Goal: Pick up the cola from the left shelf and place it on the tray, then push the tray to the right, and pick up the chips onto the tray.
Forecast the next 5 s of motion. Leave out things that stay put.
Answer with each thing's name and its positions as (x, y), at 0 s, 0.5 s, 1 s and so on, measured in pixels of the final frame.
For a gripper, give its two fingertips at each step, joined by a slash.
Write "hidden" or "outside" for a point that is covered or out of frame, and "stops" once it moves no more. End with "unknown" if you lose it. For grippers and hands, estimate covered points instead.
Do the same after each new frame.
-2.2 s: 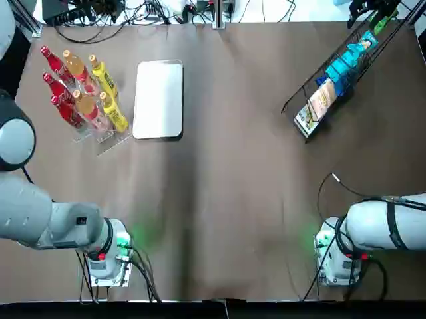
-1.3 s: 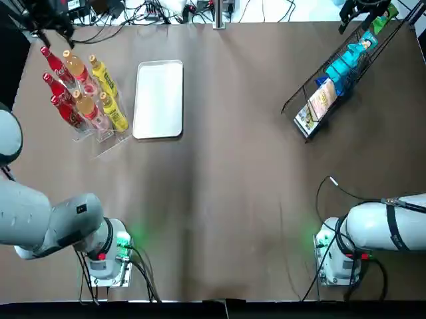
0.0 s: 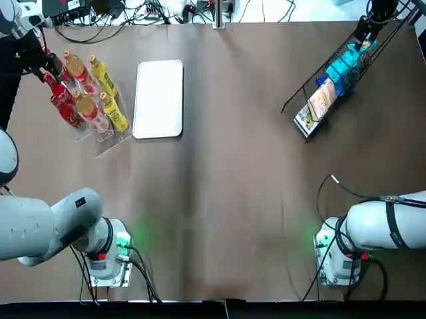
red cola bottle: (61, 93) (61, 93) (61, 93) (53, 82) (52, 72) (96, 67) (132, 68) (155, 74) (157, 79) (158, 84) (158, 84)
teal chips packet: (363, 47) (363, 47) (363, 47) (367, 35) (369, 25) (358, 21) (343, 28) (325, 40) (311, 52) (297, 63) (292, 69)
left gripper: (43, 82)/(60, 80) (44, 82)/(58, 80) (47, 82)/(57, 80) (36, 69)/(47, 68) (33, 56)/(44, 55) (83, 49)/(93, 46) (121, 51)/(130, 50) (145, 59)/(153, 58) (137, 58)/(151, 56) (127, 59)/(148, 55) (121, 81)/(139, 79)
right gripper: (357, 50)/(369, 46) (357, 52)/(367, 49) (359, 51)/(365, 49) (365, 38)/(370, 35) (368, 25)/(373, 23) (356, 22)/(362, 21) (339, 30)/(345, 28) (321, 41)/(327, 39) (306, 53)/(312, 51) (292, 64)/(297, 62) (287, 70)/(292, 68)

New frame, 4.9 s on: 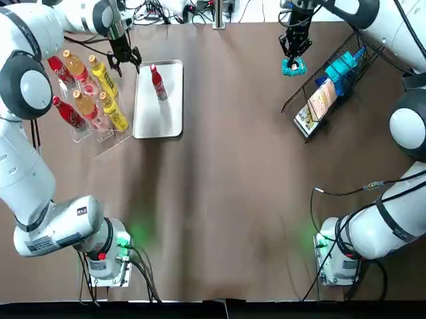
red cola bottle: (158, 84) (158, 84) (158, 84) (160, 82) (184, 86) (212, 93) (226, 98) stops
white rectangular tray: (158, 100) (158, 100) (158, 100) (160, 98) (182, 102) (209, 109) (223, 113) stops
teal chips packet: (294, 66) (288, 76) (278, 80) (277, 81) (273, 79) (261, 86) (244, 95) (242, 102) (240, 107) stops
left gripper: (120, 76)/(139, 74) (124, 94)/(140, 92) (132, 104)/(140, 103) (135, 104)/(139, 103) (158, 105)/(161, 105) (184, 111)/(187, 110) (193, 108)/(200, 108) (164, 75)/(181, 73) (129, 41)/(149, 40) outside outside
right gripper: (289, 67)/(294, 65) (283, 76)/(288, 74) (272, 80)/(277, 78) (272, 82)/(276, 80) (268, 80)/(273, 78) (255, 85)/(260, 84) (239, 92)/(244, 93) (236, 97)/(241, 100) (235, 96)/(241, 102) (237, 76)/(247, 87) (260, 39)/(272, 50)

